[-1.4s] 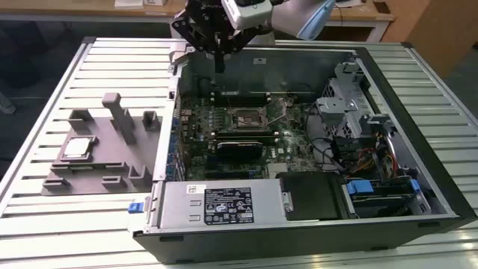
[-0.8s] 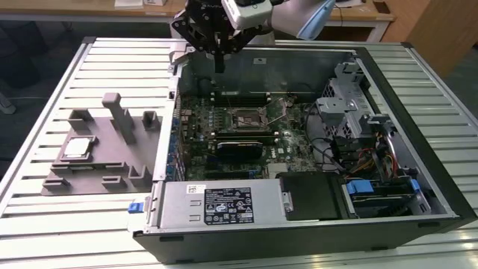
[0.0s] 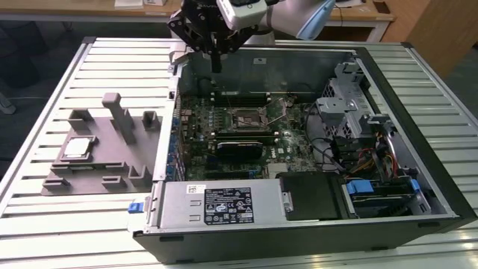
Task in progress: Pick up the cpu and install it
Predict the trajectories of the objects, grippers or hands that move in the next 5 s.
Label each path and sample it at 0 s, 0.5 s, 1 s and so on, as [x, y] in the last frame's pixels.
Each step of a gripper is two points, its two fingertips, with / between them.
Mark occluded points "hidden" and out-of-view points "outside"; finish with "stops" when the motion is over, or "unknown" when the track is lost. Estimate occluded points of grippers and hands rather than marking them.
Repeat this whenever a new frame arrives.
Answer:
gripper: [217, 70]/[217, 70] [215, 70]/[214, 70] [211, 70]/[210, 70] [207, 70]/[207, 70] [204, 70]/[204, 70] [201, 70]/[200, 70] [197, 70]/[197, 70] [194, 70]/[193, 70] [190, 70]/[189, 70] [186, 70]/[185, 70] [182, 70]/[181, 70]

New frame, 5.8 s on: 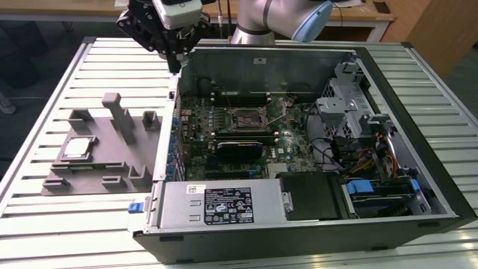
gripper: [177, 70]/[176, 70] [174, 70]/[174, 70] [172, 70]/[171, 70] [169, 70]/[169, 70] [166, 70]/[166, 70] [163, 70]/[162, 70] [159, 70]/[159, 70] [157, 70]/[156, 70] [155, 70]/[154, 70] [153, 70]/[152, 70] [150, 70]/[150, 70]

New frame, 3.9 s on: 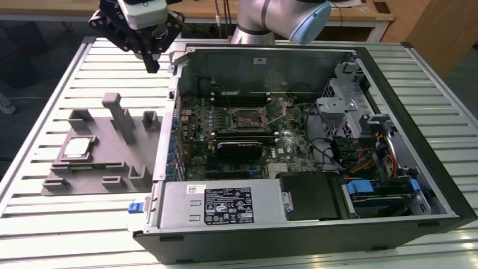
gripper: [155, 70]/[155, 70] [153, 70]/[153, 70] [151, 70]/[150, 70] [148, 70]/[147, 70] [145, 70]/[145, 70] [142, 70]/[142, 70] [140, 70]/[139, 70] [137, 70]/[137, 70] [134, 70]/[134, 70] [131, 70]/[131, 70] [129, 71]/[128, 71]

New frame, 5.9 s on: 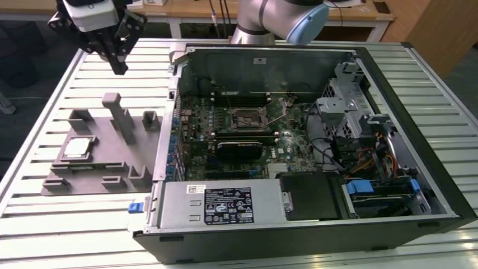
gripper: [123, 72]/[122, 72] [119, 73]/[119, 73] [116, 73]/[116, 73] [112, 74]/[112, 74] [109, 74]/[109, 74] [106, 75]/[106, 75] [103, 75]/[103, 75] [100, 76]/[100, 76] [97, 76]/[97, 76] [94, 77]/[94, 77] [92, 78]/[91, 78]

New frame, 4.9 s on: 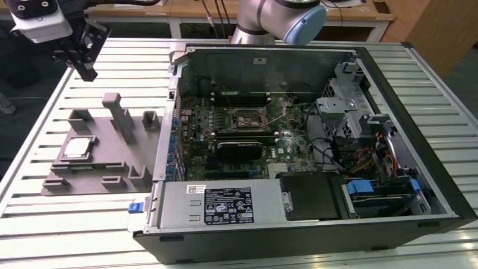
gripper: [92, 78]/[92, 78] [90, 79]/[90, 79] [88, 81]/[88, 81] [86, 83]/[86, 83] [85, 85]/[85, 85] [83, 87]/[83, 87] [81, 88]/[81, 88] [80, 89]/[79, 89] [78, 90]/[78, 90] [76, 92]/[76, 92] [74, 94]/[73, 94]

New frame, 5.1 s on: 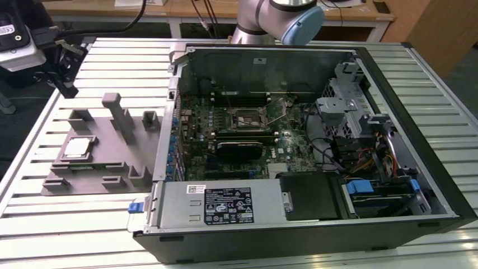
gripper: [73, 95]/[73, 95] [72, 97]/[72, 97] [72, 100]/[72, 100] [72, 102]/[72, 102] [73, 104]/[73, 104] [74, 105]/[74, 105] stops

